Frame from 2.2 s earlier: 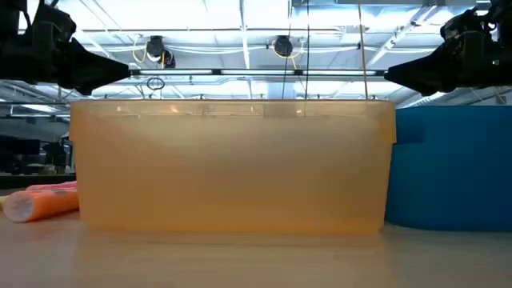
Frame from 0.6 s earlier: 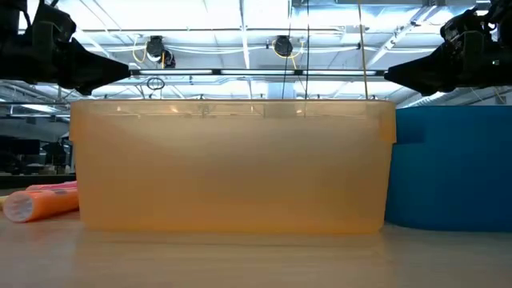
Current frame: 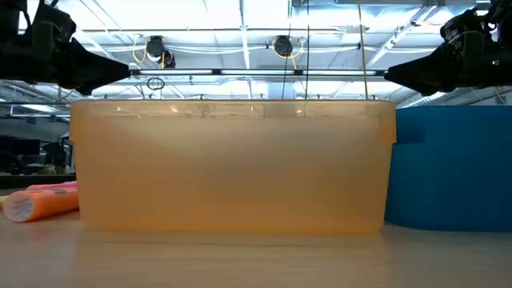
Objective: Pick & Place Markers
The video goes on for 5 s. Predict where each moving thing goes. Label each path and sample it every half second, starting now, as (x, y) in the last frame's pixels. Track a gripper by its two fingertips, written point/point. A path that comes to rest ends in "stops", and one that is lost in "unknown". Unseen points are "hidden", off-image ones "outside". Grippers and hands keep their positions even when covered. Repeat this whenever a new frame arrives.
robot's left gripper: (131, 72)/(128, 67) (131, 72)/(128, 67) (130, 55)/(128, 49) (130, 73)/(127, 65) (135, 93)/(138, 82) (147, 124)/(159, 118) (123, 162)/(141, 162) (112, 181)/(132, 184) (103, 186)/(121, 191) (106, 191)/(110, 193) (116, 164)/(119, 165)

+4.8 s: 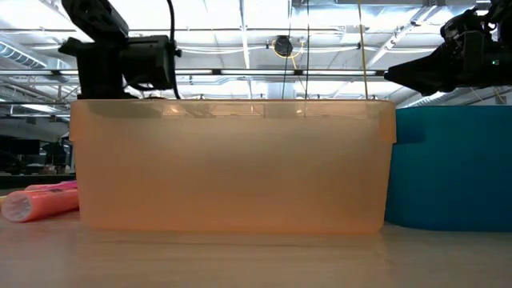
blue marker: hidden hidden (193, 40) (190, 28) (191, 30) (199, 39) (228, 43) (259, 54) (259, 49) stops
robot's left gripper: (112, 181)/(115, 183) (156, 120)/(157, 120) (196, 48)/(195, 46) (195, 24)/(192, 20) (194, 25)/(191, 21) (198, 39)/(196, 35) (213, 30)/(211, 28) (263, 56)/(262, 54) (260, 47)/(259, 45) stops
robot's right gripper: (384, 83)/(382, 86) (384, 83)/(382, 86) (384, 83)/(382, 86) (384, 82)/(382, 85) (384, 78)/(382, 86) (381, 64)/(383, 71) (325, 73)/(329, 78) (270, 45)/(273, 50) (270, 50)/(274, 57) (257, 41)/(261, 51) (248, 39)/(252, 47)

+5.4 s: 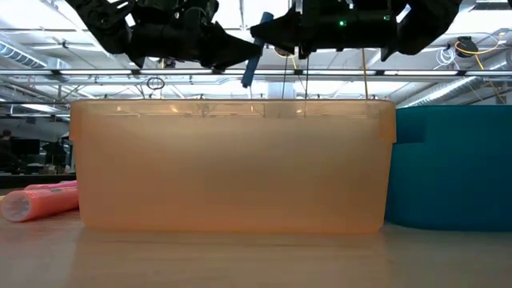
blue marker: (257, 50) (274, 66) (314, 102) hidden hidden hidden hidden hidden hidden hidden hidden
robot's left gripper: (260, 52)/(259, 50) (257, 58)/(258, 47) (200, 99)/(204, 98) (181, 115)/(187, 117) (179, 119)/(184, 122) (177, 121)/(182, 124) (160, 133)/(163, 135) (128, 147)/(149, 148) (111, 174)/(135, 175) (147, 170)/(171, 165) (149, 154)/(173, 150)
robot's right gripper: (250, 44)/(251, 45) (267, 63)/(268, 64) (302, 101)/(303, 101) (304, 110)/(306, 111) (308, 104)/(311, 105) (355, 49)/(342, 59) (371, 33)/(355, 43) (363, 22)/(347, 31) (339, 31)/(327, 38) (323, 45)/(315, 50) (322, 43)/(314, 47)

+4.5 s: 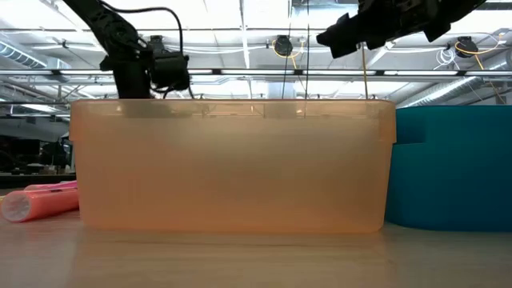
robot's left gripper: (147, 170)/(171, 165) (149, 154)/(173, 150) (143, 169)/(167, 170) (129, 174)/(153, 179) (124, 170)/(147, 177) (119, 162)/(142, 168) (116, 155)/(139, 162) (119, 164)/(144, 170) (112, 174)/(138, 179) (108, 173)/(134, 179) (100, 185)/(127, 190)

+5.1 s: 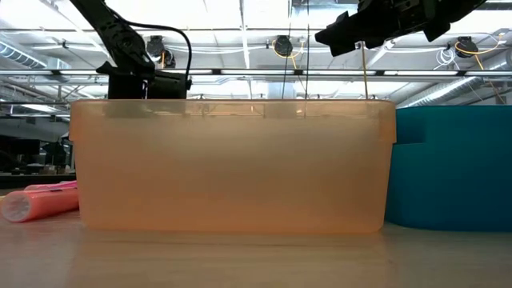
blue marker: hidden hidden hidden hidden hidden (179, 89) (200, 18) (222, 27) (260, 28) stops
robot's left gripper: (103, 185)/(129, 191) (103, 186)/(129, 192) (114, 189)/(123, 191) (118, 186)/(123, 188) (137, 130)/(141, 130) (173, 100)/(174, 98) (200, 35)/(198, 30) (223, 45)/(220, 41) (258, 41)/(256, 38) (260, 42)/(257, 38) (262, 45)/(259, 40)
robot's right gripper: (322, 43)/(314, 48) (322, 43)/(314, 48) (322, 43)/(314, 48) (322, 43)/(314, 48) (322, 43)/(314, 48) (322, 43)/(314, 48) (286, 41)/(284, 45) (263, 29)/(263, 38) (262, 25)/(262, 37) (249, 22)/(248, 36) (248, 29)/(248, 31)

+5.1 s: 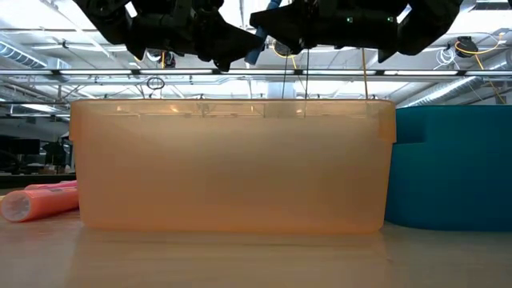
blue marker: (264, 29) (265, 37) (302, 73) (331, 102) hidden hidden hidden hidden hidden hidden hidden
orange marker: (45, 203) (45, 203) (45, 203) (45, 203) (45, 203) (45, 203) (45, 203) (44, 203) (42, 203) (38, 203) (34, 203)
pink marker: (62, 190) (62, 190) (62, 190) (62, 190) (62, 190) (62, 190) (60, 190) (58, 190) (53, 191) (46, 191) (40, 192)
robot's left gripper: (262, 47)/(260, 42) (252, 59)/(253, 56) (196, 82)/(203, 81) (172, 103)/(181, 104) (171, 104)/(180, 105) (120, 144)/(127, 140) (81, 178)/(85, 178) (62, 186)/(67, 187) (89, 170)/(100, 172) (81, 182)/(91, 189) (102, 156)/(112, 160)
robot's right gripper: (248, 30)/(248, 32) (250, 47)/(251, 48) (294, 81)/(295, 82) (318, 113)/(319, 113) (315, 113)/(319, 113) (315, 113)/(319, 113) (313, 110)/(317, 111) stops

